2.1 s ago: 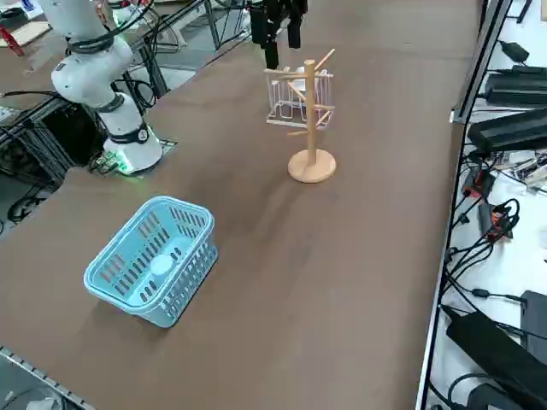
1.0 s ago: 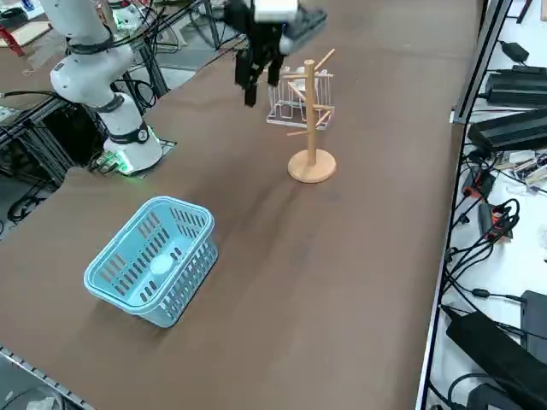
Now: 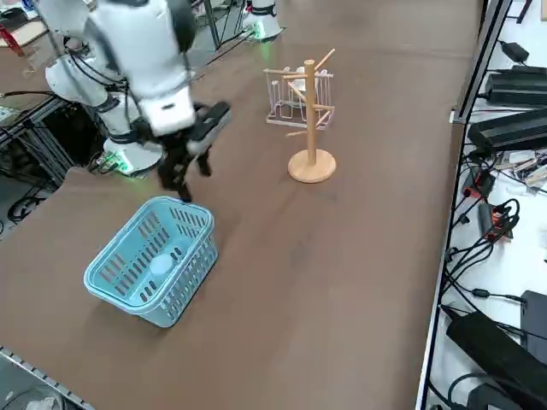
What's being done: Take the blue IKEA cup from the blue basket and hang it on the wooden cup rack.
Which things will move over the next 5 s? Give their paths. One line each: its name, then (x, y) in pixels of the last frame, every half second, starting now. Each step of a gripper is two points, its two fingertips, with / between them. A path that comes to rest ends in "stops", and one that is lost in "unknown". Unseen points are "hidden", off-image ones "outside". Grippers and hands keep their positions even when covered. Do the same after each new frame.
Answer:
gripper: (186, 203)/(207, 177) (169, 234)/(188, 205) (161, 258)/(177, 227) (163, 273)/(177, 242) (163, 282)/(176, 251) (164, 284)/(176, 253) (163, 285)/(176, 253) (159, 285)/(172, 254) (158, 285)/(171, 254) stops

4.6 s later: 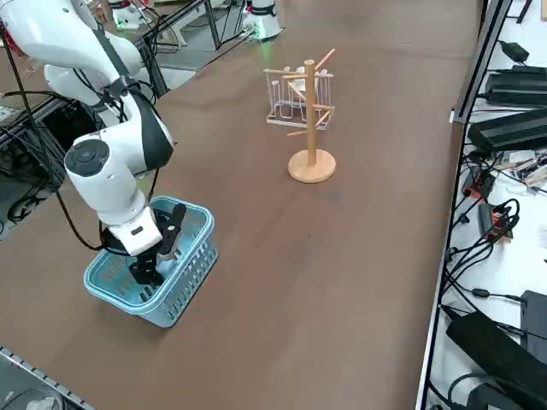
light blue cup: (163, 272) (165, 272) (166, 272) (166, 270) (166, 266) (163, 253) (160, 240) (166, 211) (199, 132) (234, 96) (269, 74)
gripper: (158, 284)/(171, 252) (157, 281)/(169, 250) (156, 280)/(167, 248) (156, 278)/(167, 248) (157, 274)/(167, 246) (158, 270)/(168, 242) (150, 260)/(160, 229) (150, 229)/(159, 196) (187, 143)/(186, 110) (231, 86)/(221, 52) (272, 64)/(257, 31)

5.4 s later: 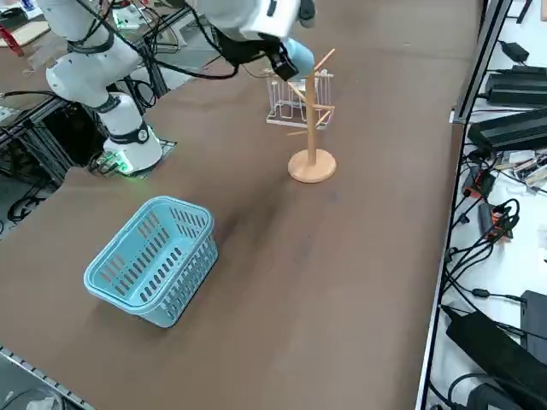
light blue cup: (296, 58) (297, 63) (299, 67) (293, 67) (280, 63) (279, 69) (284, 76) (294, 74) (294, 80) (293, 86) (293, 89)
gripper: (293, 72)/(278, 40) (299, 82)/(284, 52) (298, 85)/(283, 55) (296, 82)/(280, 52) (278, 75)/(262, 45) (274, 83)/(259, 53) (284, 90)/(269, 61) (294, 87)/(279, 59) (297, 86)/(281, 59) (298, 87)/(280, 57) (300, 80)/(282, 49)

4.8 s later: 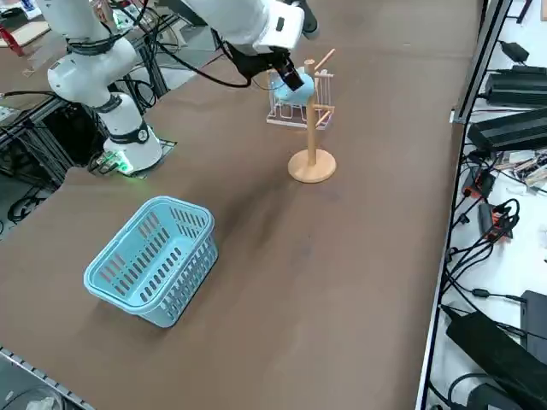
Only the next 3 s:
gripper: (299, 84)/(281, 54) (291, 77)/(277, 45) (266, 70)/(264, 40) (258, 68)/(268, 44) (253, 74)/(273, 53) (256, 76)/(278, 57) (255, 77)/(278, 58)

